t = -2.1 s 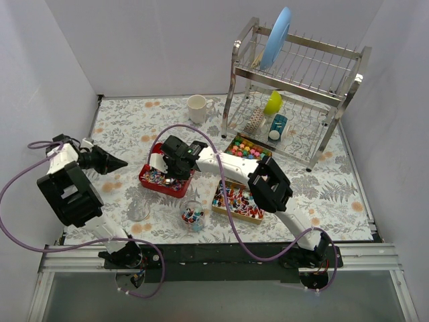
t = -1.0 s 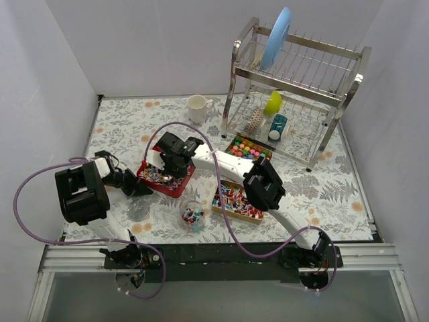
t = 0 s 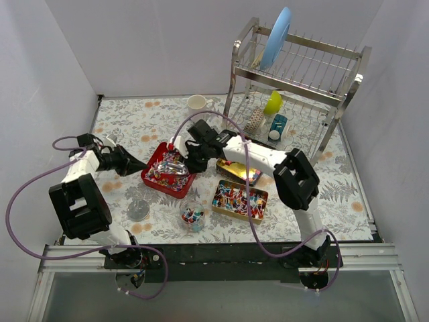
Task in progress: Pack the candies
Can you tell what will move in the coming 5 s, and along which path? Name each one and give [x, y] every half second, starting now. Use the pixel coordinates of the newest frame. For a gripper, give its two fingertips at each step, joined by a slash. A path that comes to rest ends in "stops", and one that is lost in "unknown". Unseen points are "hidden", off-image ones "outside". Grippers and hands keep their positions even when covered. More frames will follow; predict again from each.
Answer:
red candy tray: [170, 170] [170, 170] [170, 170] [170, 170] [170, 170] [170, 170] [170, 170] [170, 170] [170, 170] [179, 169] [187, 168]
metal scoop: [176, 168] [200, 172] [209, 189] [203, 204] [200, 210] [196, 203] [183, 177] [179, 167] [178, 163] [176, 166] [178, 170]
robot's left gripper: [147, 166]/[147, 165] [145, 161]/[146, 160] [147, 164]/[147, 163] [147, 165]/[148, 164] [147, 165]/[148, 162] [151, 164]/[151, 163] [167, 167]/[167, 167] [167, 167]/[167, 166] [137, 161]/[138, 160] [144, 173]/[145, 172] [160, 175]/[161, 174]
robot's right gripper: [190, 171]/[190, 170] [211, 167]/[210, 166] [230, 186]/[230, 184] [226, 185]/[225, 184] [223, 184]/[221, 183] [213, 177]/[212, 175] [202, 169]/[202, 167] [196, 164]/[196, 162] [195, 150]/[195, 148] [192, 153]/[192, 152] [203, 160]/[202, 159]

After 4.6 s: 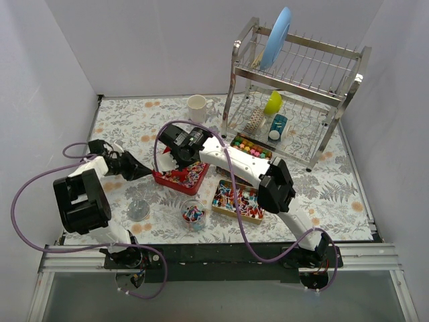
red candy tray: [182, 169] [189, 168] [192, 167] stops
metal scoop: [176, 167] [179, 171] [182, 173] [184, 172] [186, 171] [192, 165] [201, 181] [204, 202] [201, 208] [226, 188] [282, 183]
robot's left gripper: [151, 172]/[152, 171] [161, 175]/[162, 174] [168, 179]/[168, 178] [168, 179]/[169, 178] [166, 176]/[167, 175] [164, 169]/[166, 167] [161, 169]/[164, 165] [148, 163]/[154, 158] [146, 163]/[153, 159] [147, 163]/[153, 159] [147, 168]/[156, 163]
robot's right gripper: [193, 154]/[192, 153] [205, 160]/[204, 159] [205, 165]/[204, 163] [206, 170]/[205, 169] [202, 172]/[202, 171] [203, 162]/[203, 161] [218, 167]/[218, 165] [226, 185]/[224, 183] [221, 181]/[220, 179] [243, 170]/[242, 169] [307, 184]/[308, 182]

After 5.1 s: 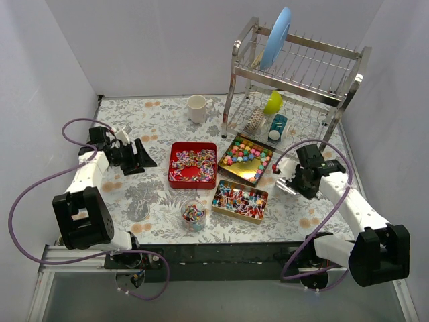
robot's left gripper: [145, 170]/[156, 165] [131, 181]/[149, 181] [123, 198]/[140, 210] [129, 204]/[144, 220] [133, 203]/[147, 218] [133, 189]/[147, 205] [139, 187]/[152, 204] [135, 201]/[148, 218] [133, 201]/[147, 218] [134, 200]/[148, 216] [136, 190]/[150, 207]
robot's right gripper: [306, 195]/[307, 193] [299, 195]/[301, 192] [286, 193]/[299, 177] [282, 191]/[295, 176] [281, 190]/[294, 175] [281, 188]/[293, 173] stops

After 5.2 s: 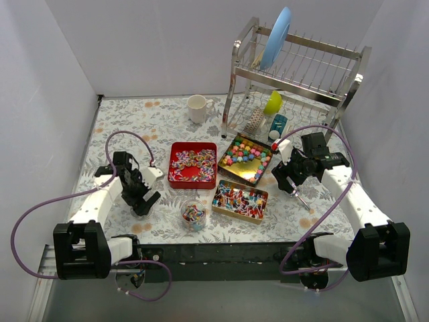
round silver jar lid: [139, 208] [141, 207] [141, 206] [142, 204] [153, 192] [184, 205] [192, 211] stops
robot's left gripper: [134, 197]/[148, 213] [134, 201]/[148, 217] [134, 201]/[149, 216] [136, 200]/[149, 213] [147, 179]/[159, 193] [181, 198]/[186, 216] [187, 202]/[192, 221] [188, 202]/[193, 221] [189, 202]/[194, 224] [184, 199]/[190, 224] [174, 208]/[179, 234]

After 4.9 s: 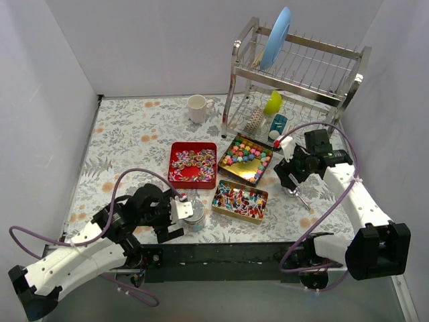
clear glass jar: [193, 215] [195, 215] [203, 211] [206, 209] [205, 211] [206, 211] [204, 211] [202, 210] [197, 212] stops
round silver jar lid: [194, 211] [195, 210] [203, 207] [206, 205] [205, 207] [206, 207] [204, 207] [202, 206] [196, 208] stops
robot's left gripper: [174, 207]/[179, 233] [179, 211]/[184, 235] [196, 203]/[202, 226] [200, 197]/[208, 221] [201, 201]/[207, 225] [201, 201]/[207, 224] [198, 198]/[205, 222] [197, 198]/[204, 222] [186, 206]/[194, 229] [178, 193]/[189, 218] [176, 150]/[198, 160]
robot's right gripper: [282, 184]/[294, 169] [282, 169]/[294, 154] [284, 171]/[296, 156] [265, 157]/[273, 141] [238, 166]/[241, 149] [218, 200]/[213, 184] [206, 211]/[202, 194] [204, 213]/[200, 197] [203, 212]/[200, 195] [209, 202]/[208, 183] [246, 143]/[258, 127]

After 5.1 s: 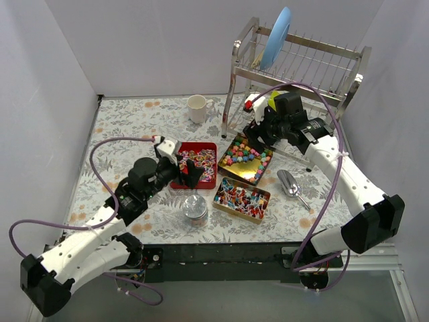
clear glass jar: [195, 211] [194, 211] [192, 207] [189, 198] [185, 190] [184, 189] [187, 189] [193, 190] [201, 189] stops
round silver jar lid: [194, 206] [193, 207] [192, 203] [188, 193] [184, 185] [183, 185] [185, 185] [193, 185] [200, 184] stops
robot's left gripper: [183, 156]/[204, 167] [138, 132]/[165, 132] [128, 159]/[150, 147] [140, 168]/[160, 160] [148, 163]/[170, 170] [164, 191]/[176, 211] [173, 192]/[182, 213] [187, 189]/[197, 209] [189, 186]/[204, 203] [186, 187]/[198, 206] [179, 181]/[193, 200]
robot's right gripper: [248, 144]/[260, 129] [218, 208]/[218, 208] [198, 229]/[198, 229] [193, 210]/[193, 210] [197, 198]/[197, 182] [218, 174]/[225, 158] [218, 170]/[226, 154] [217, 169]/[224, 153] [221, 168]/[228, 152] [220, 172]/[222, 158] [204, 177]/[204, 164]

